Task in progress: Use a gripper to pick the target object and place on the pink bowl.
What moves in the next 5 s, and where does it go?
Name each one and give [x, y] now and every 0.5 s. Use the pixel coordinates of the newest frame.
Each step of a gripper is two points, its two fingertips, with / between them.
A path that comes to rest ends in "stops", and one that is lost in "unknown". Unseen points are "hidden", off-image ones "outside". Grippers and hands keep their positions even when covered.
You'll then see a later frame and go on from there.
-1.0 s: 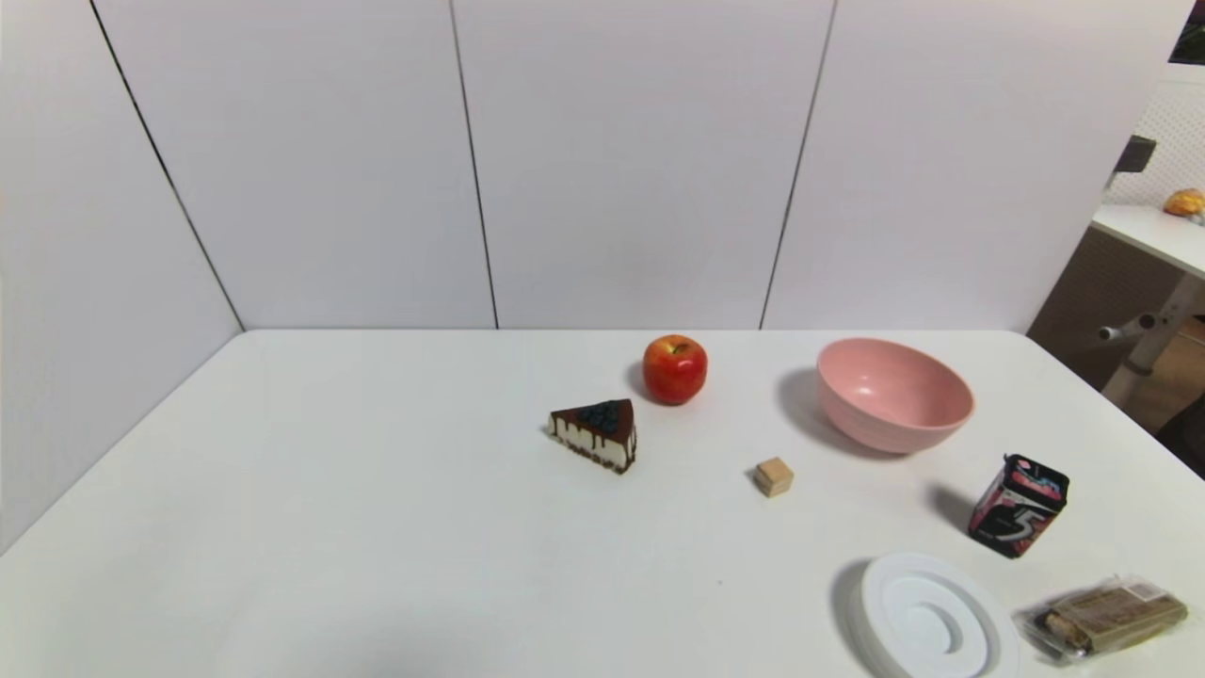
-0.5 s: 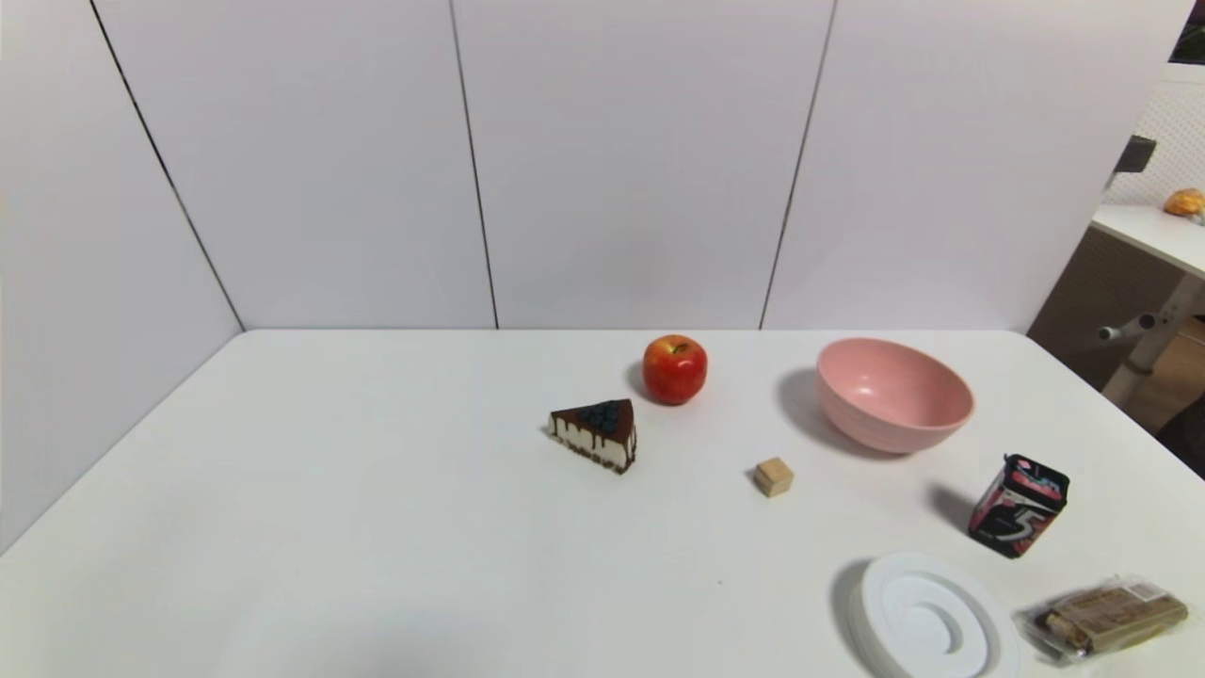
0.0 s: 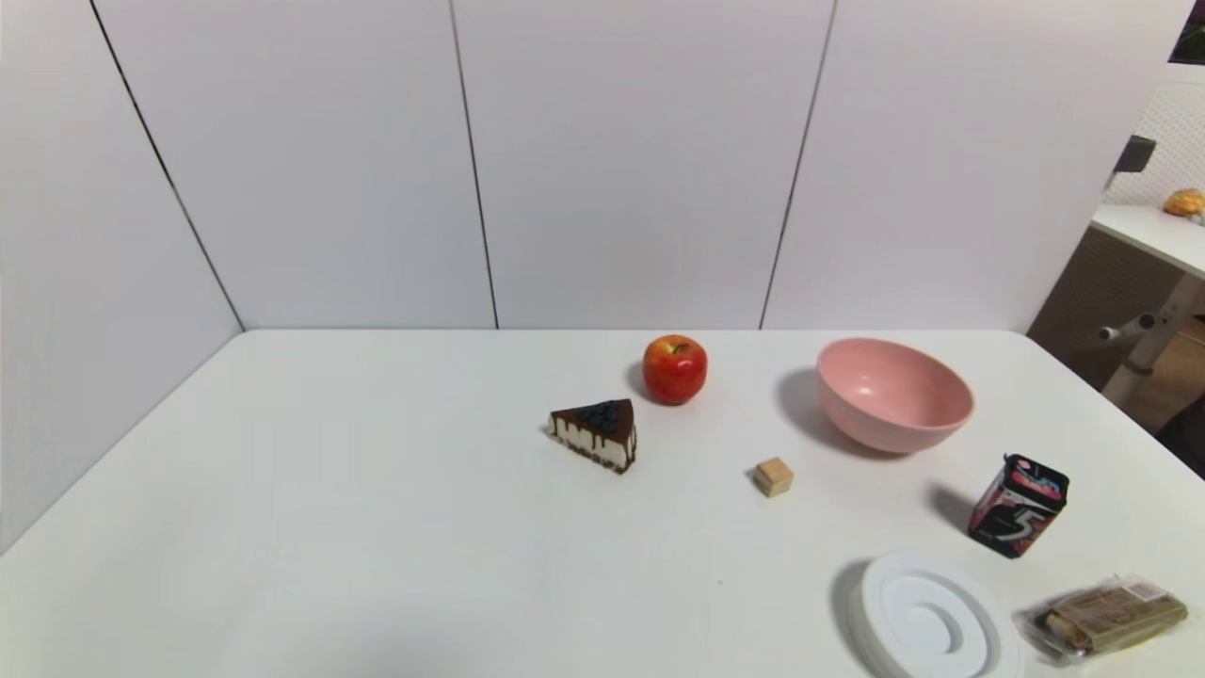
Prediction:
small wooden cube: [774, 476] [774, 476] [774, 476] [774, 476] [774, 476] [774, 476] [774, 476] [774, 476] hidden hidden [790, 434]
robot's right gripper: outside outside [900, 278]/[963, 211] [768, 387]/[826, 331] [737, 444]/[791, 398] [739, 465]/[797, 418] [752, 509]/[809, 455] [747, 507]/[803, 455] [737, 504]/[794, 452] [753, 494]/[780, 470] [761, 452]/[774, 441]

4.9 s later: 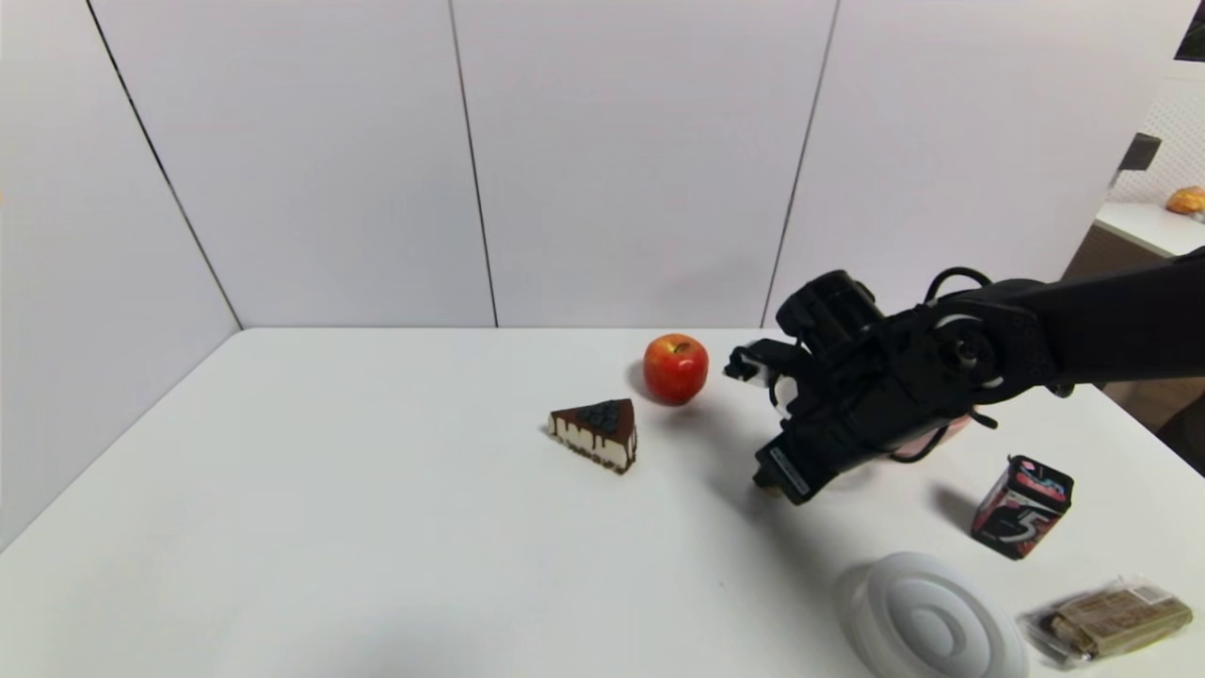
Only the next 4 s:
small wooden cube: [774, 473] [850, 351] [968, 332] [910, 363] [873, 393] [887, 411] stops
robot's right gripper: [761, 482]/[773, 471] [838, 328]/[855, 319] [958, 336]/[977, 329] [912, 381]/[930, 375] [884, 393]/[935, 375] [958, 317]/[1044, 288] outside outside outside

